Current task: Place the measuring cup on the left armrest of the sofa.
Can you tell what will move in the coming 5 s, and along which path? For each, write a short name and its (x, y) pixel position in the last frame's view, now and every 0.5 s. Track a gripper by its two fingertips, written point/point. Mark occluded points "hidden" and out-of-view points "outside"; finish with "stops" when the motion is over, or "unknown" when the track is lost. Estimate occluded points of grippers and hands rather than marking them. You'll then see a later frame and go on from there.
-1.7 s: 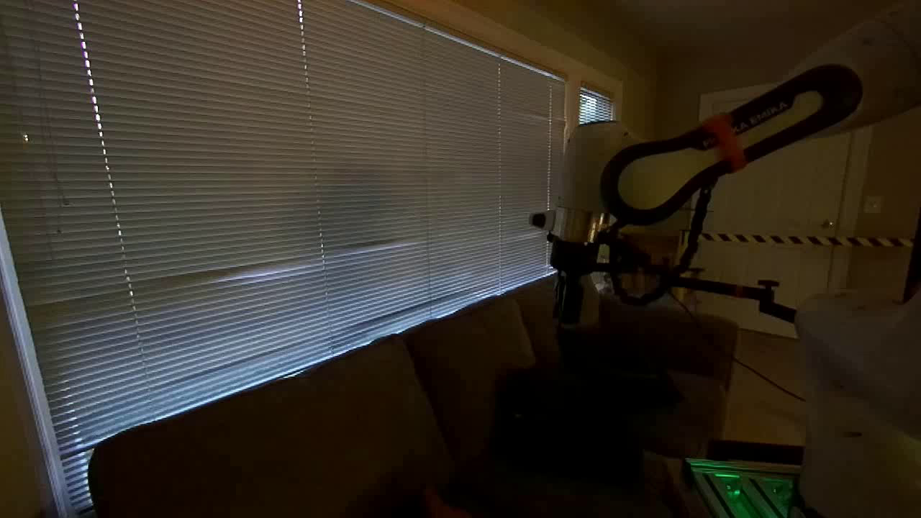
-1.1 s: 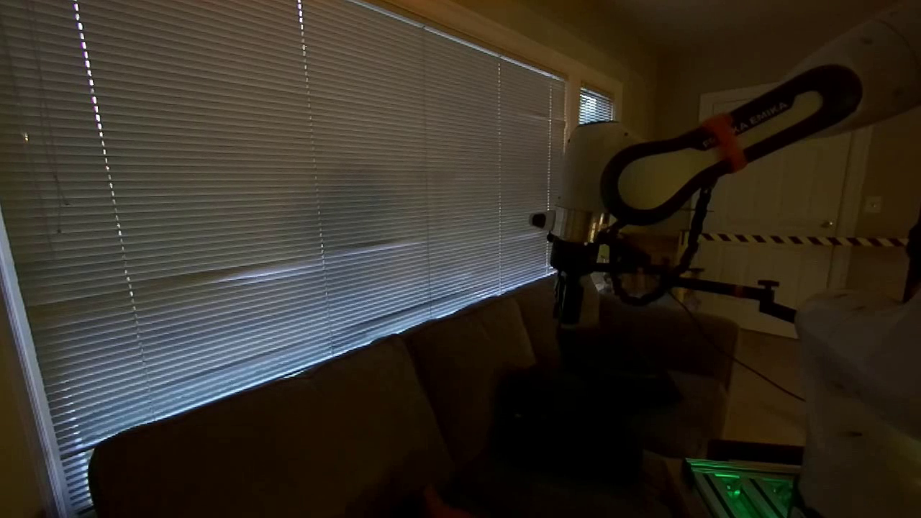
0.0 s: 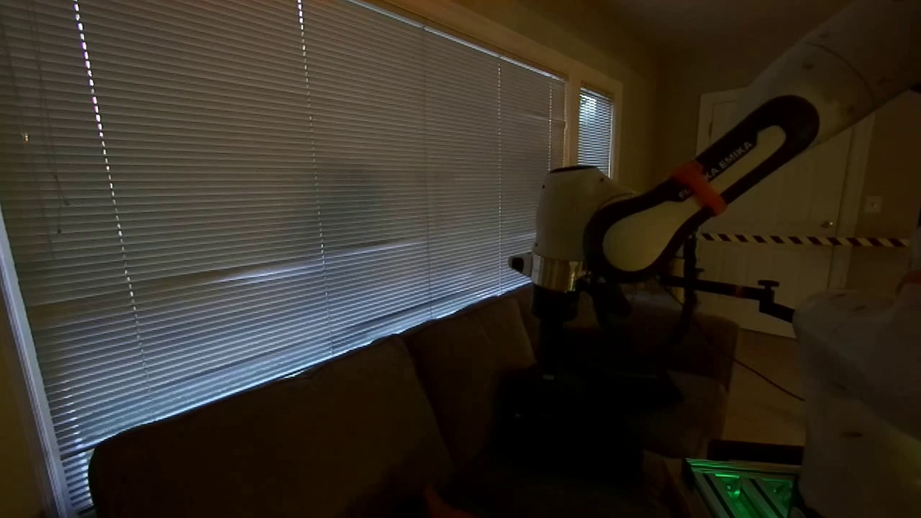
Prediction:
gripper: (544, 359)/(545, 388) (533, 399)/(529, 437) (544, 423)/(540, 469) (545, 434)/(541, 482) (545, 434)/(541, 481) (544, 434)/(538, 480) (507, 467)/(489, 511) (487, 498)/outside outside outside outside

